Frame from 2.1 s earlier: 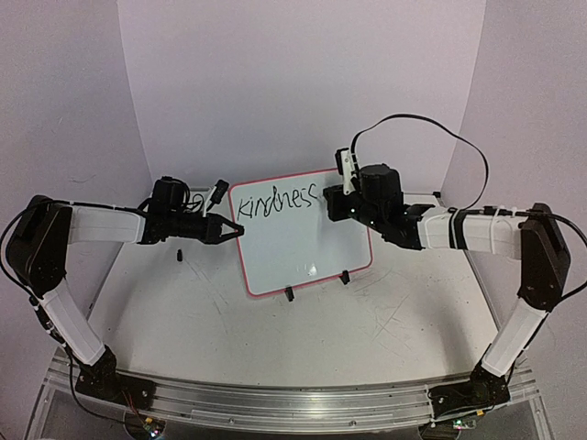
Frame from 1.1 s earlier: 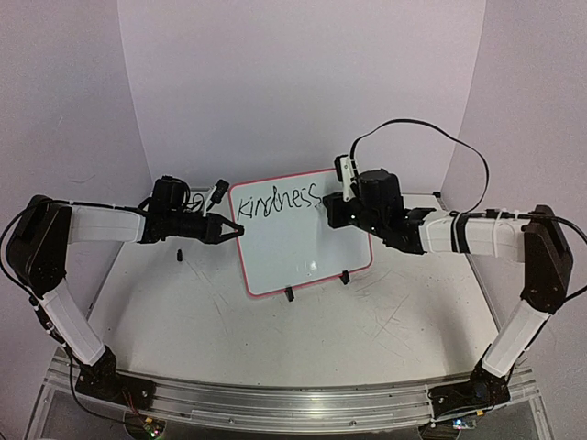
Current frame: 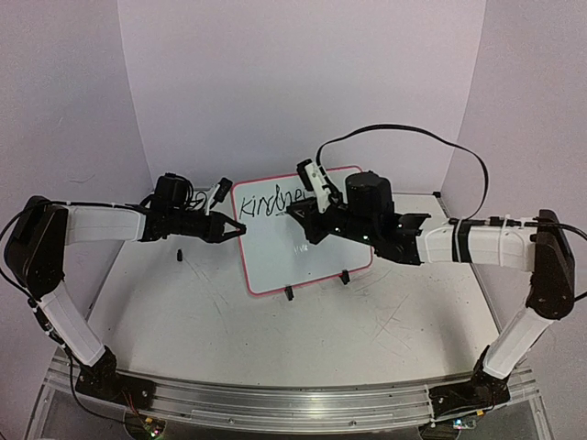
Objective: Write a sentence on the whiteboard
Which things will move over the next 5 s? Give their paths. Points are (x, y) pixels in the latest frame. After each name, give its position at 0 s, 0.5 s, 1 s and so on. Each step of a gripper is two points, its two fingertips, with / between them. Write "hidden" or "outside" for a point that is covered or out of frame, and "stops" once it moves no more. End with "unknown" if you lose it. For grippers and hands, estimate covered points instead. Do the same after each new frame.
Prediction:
whiteboard marker: (293, 211) (269, 225) (262, 229) (259, 232) (258, 233) (259, 233) (260, 237) (260, 238) (262, 234) (269, 234) (270, 241)
robot's right gripper: (289, 208)/(291, 207) (261, 229)/(263, 227) (256, 229)/(258, 228) (251, 234)/(253, 232) (253, 231)/(255, 229) (254, 232)/(256, 230) (257, 246)/(259, 245) (255, 236)/(257, 234) (258, 233)/(259, 232) (266, 233)/(268, 231) (267, 239)/(269, 238)

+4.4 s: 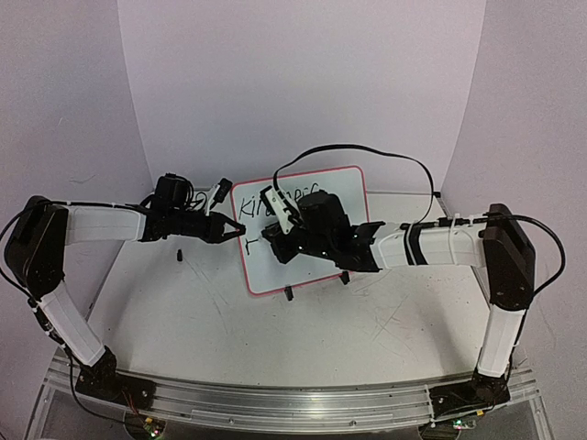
whiteboard marker: (269, 233) (270, 240) (270, 242) (271, 238) (273, 233) (275, 231) (279, 234) (294, 221) (290, 224) (289, 228) (283, 232)
robot's right gripper: (266, 232)/(268, 231) (267, 239)/(269, 237) (266, 241)/(268, 240) (267, 240)/(269, 239) (267, 228)/(269, 227) (272, 230)/(274, 229) (275, 241)/(277, 240) (289, 220)/(291, 219) (285, 223)/(287, 222) (285, 227)/(287, 227) (278, 231)/(280, 230)

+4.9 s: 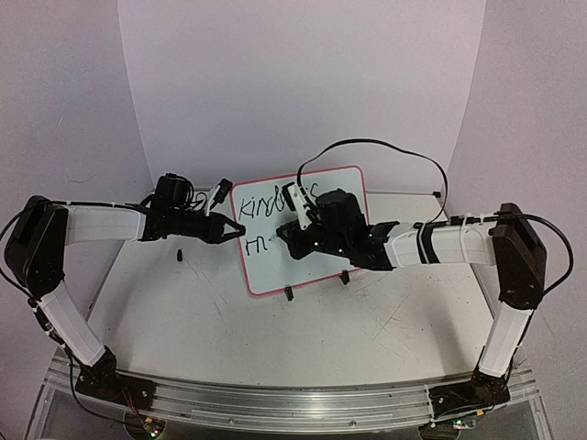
whiteboard marker: (283, 232) (281, 234) (281, 238) (286, 234) (287, 232) (288, 229) (289, 232) (291, 232) (292, 215) stops
robot's right gripper: (280, 231)/(282, 230) (277, 233)/(279, 232) (278, 238)/(280, 237) (283, 234)/(285, 233) (284, 232)/(286, 231) (285, 227)/(287, 226) (285, 227)/(287, 226) (288, 237)/(290, 236) (289, 212)/(291, 211) stops

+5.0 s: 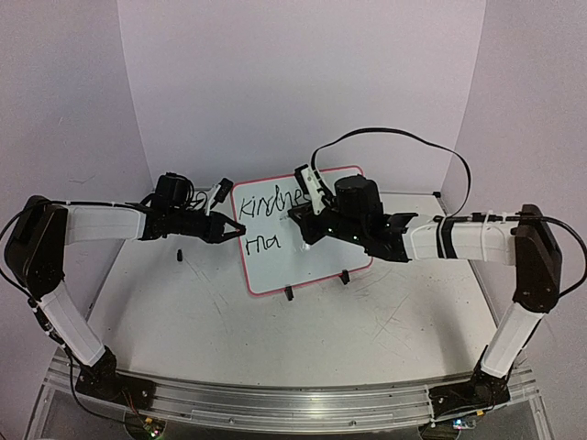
whiteboard marker: (295, 214) (295, 222) (294, 230) (294, 234) (294, 224) (291, 226) (289, 225) (293, 222) (304, 214) (303, 217) (301, 222)
robot's right gripper: (291, 212)/(292, 211) (290, 215)/(292, 214) (289, 219)/(291, 218) (290, 237)/(292, 235) (293, 227)/(295, 226) (285, 226)/(287, 225) (285, 223)/(287, 222) (291, 221)/(293, 220) (300, 212)/(302, 211) stops

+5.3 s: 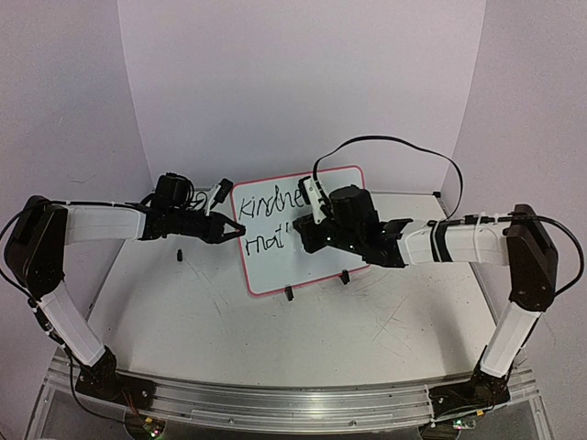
whiteboard marker: (300, 225) (301, 233) (300, 225) (297, 220) (296, 221) (299, 223) (303, 225) (306, 226) (310, 229) (313, 227) (313, 219)
robot's right gripper: (296, 223)/(298, 222) (298, 234)/(300, 233) (302, 225)/(304, 224) (292, 218)/(294, 217) (292, 221)/(295, 220) (299, 218)/(302, 217) (301, 218)/(303, 217) (302, 225)/(304, 224) (308, 228)/(310, 227) (311, 226)/(313, 225) (310, 216)/(313, 215)

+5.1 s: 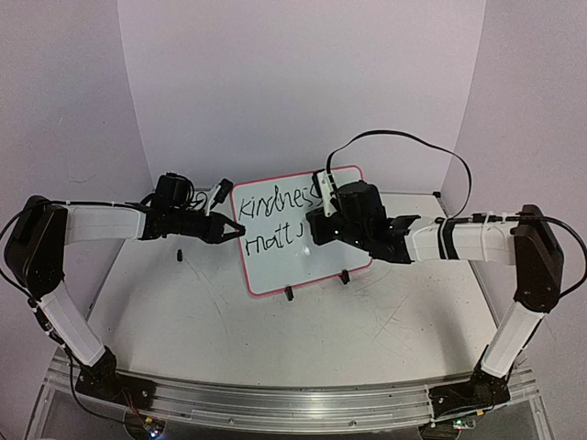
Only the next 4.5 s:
whiteboard marker: (313, 216) (309, 224) (314, 228) (320, 221) (318, 218) (317, 220) (320, 228) (322, 225) (322, 217) (322, 218)
robot's right gripper: (310, 215)/(312, 214) (307, 217)/(309, 216) (309, 232)/(311, 231) (318, 217)/(320, 217) (315, 217)/(317, 216) (315, 218)/(317, 217) (318, 230)/(320, 229) (318, 221)/(320, 221) (319, 215)/(321, 214) (318, 217)/(320, 216)

